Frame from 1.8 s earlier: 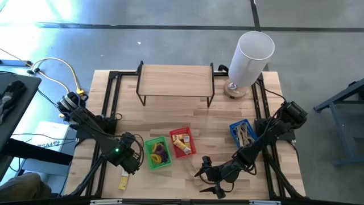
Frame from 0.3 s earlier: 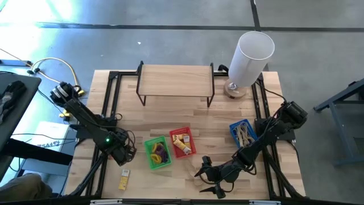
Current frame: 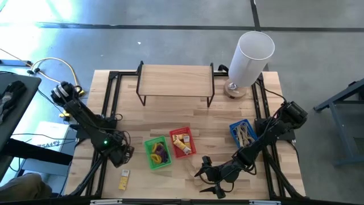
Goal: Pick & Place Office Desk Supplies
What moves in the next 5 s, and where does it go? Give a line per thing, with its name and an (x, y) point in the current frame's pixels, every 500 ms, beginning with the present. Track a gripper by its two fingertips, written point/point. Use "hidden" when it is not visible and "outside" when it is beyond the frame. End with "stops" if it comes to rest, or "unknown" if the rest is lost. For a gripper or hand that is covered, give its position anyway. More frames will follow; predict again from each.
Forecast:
robot's left gripper: (118, 150)/(124, 152) (116, 151)/(123, 153) (117, 150)/(123, 153) (119, 151)/(121, 152) (126, 149)/(127, 149) (151, 146)/(152, 146) (161, 149)/(162, 150) (159, 149)/(163, 154) (158, 151)/(161, 157) (156, 155)/(159, 161) (156, 154)/(160, 162)

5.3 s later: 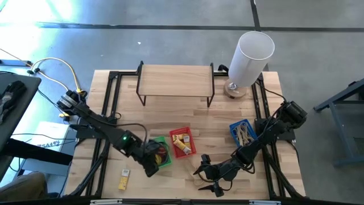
robot's left gripper: (153, 160)/(157, 168) (139, 172)/(145, 180) (124, 179)/(129, 188) (114, 171)/(121, 179) (118, 175)/(126, 182) (120, 176)/(129, 183) (120, 177)/(128, 183) (119, 175)/(127, 181) (121, 174)/(129, 180) (121, 175)/(129, 180) (123, 176)/(129, 181)

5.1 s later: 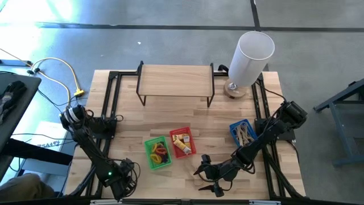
yellow packaged eraser: hidden hidden (176, 166) (182, 151) (181, 145) (180, 148) (181, 151) stops
robot's left gripper: (124, 176)/(128, 181) (140, 181)/(142, 186) (167, 177)/(166, 183) (186, 145)/(187, 151) (181, 141)/(183, 145) (179, 139)/(181, 143) (182, 136)/(184, 141) (174, 150)/(173, 158) (158, 145)/(161, 152) (153, 146)/(155, 154) (153, 146)/(155, 153)
robot's right gripper: (198, 189)/(194, 176) (198, 189)/(194, 175) (198, 190)/(194, 176) (199, 191)/(194, 177) (199, 191)/(194, 177) (199, 191)/(194, 178) (199, 192)/(194, 178) (207, 198)/(201, 184) (206, 195)/(201, 182) (203, 188)/(198, 177) (204, 189)/(198, 179)

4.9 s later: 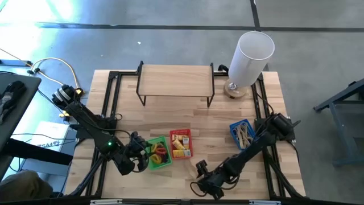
beige rubber band: (194, 173) (194, 173) (196, 172) (205, 167) (230, 153) (240, 140) (241, 136) (241, 134) (242, 134) hidden hidden
robot's right gripper: (203, 189)/(198, 179) (204, 189)/(199, 179) (201, 183)/(201, 182) (203, 175)/(203, 175) (220, 154)/(220, 154) (236, 137)/(236, 137) (239, 134)/(239, 134) (247, 131)/(248, 131) (244, 137)/(244, 137) (245, 135)/(245, 135) (244, 136)/(247, 134)

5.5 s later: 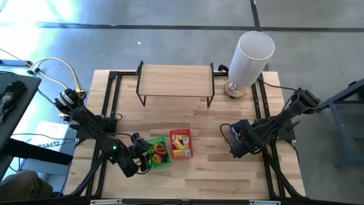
beige rubber band: hidden hidden (242, 134) (242, 134) (242, 135) (243, 136) (245, 138) (227, 128) (208, 111) (201, 92) (198, 81)
blue plastic basket: (244, 135) (244, 135) (244, 135) (244, 135) (244, 135) (245, 137) (246, 138) (228, 128) (209, 112) (202, 92) (199, 81)
robot's right gripper: (247, 134)/(251, 130) (249, 138)/(251, 133) (247, 152)/(247, 146) (249, 150)/(248, 145) (250, 149)/(249, 144) (248, 150)/(248, 148) (245, 150)/(245, 150) (236, 143)/(236, 143) (212, 127)/(212, 127) (201, 102)/(201, 102) (200, 94)/(200, 93)

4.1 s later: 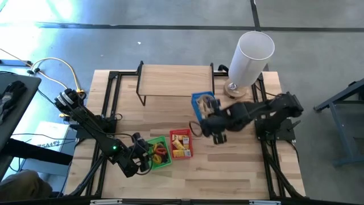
red hair tie: (160, 151) (160, 151) (160, 151) (160, 151) (160, 151) (160, 151) (160, 151) (160, 151) (160, 151) (159, 149) (156, 144)
beige rubber band: (204, 106) (200, 88) hidden hidden hidden hidden hidden (198, 80) stops
blue plastic basket: (205, 106) (201, 89) (199, 81) stops
green plastic basket: (158, 153) (158, 153) (158, 153) (158, 153) (158, 153) (158, 153) (158, 153) (158, 153) (158, 153) (156, 151) (153, 146)
robot's left gripper: (153, 146)/(156, 154) (154, 146)/(155, 154) (154, 146)/(155, 154) (155, 144)/(157, 152) (155, 144)/(157, 152) (159, 148)/(160, 157) (164, 162)/(164, 171) (159, 166)/(160, 174) (156, 164)/(158, 172) (154, 165)/(155, 168) (151, 161)/(151, 161)
robot's right gripper: (209, 122)/(209, 122) (199, 99)/(199, 99) (200, 94)/(200, 94) (196, 93)/(196, 93) (195, 95)/(196, 90) (195, 105)/(195, 97) (205, 124)/(205, 116) (206, 139)/(206, 130) (202, 150)/(202, 142) (203, 161)/(202, 152) (206, 167)/(204, 158)

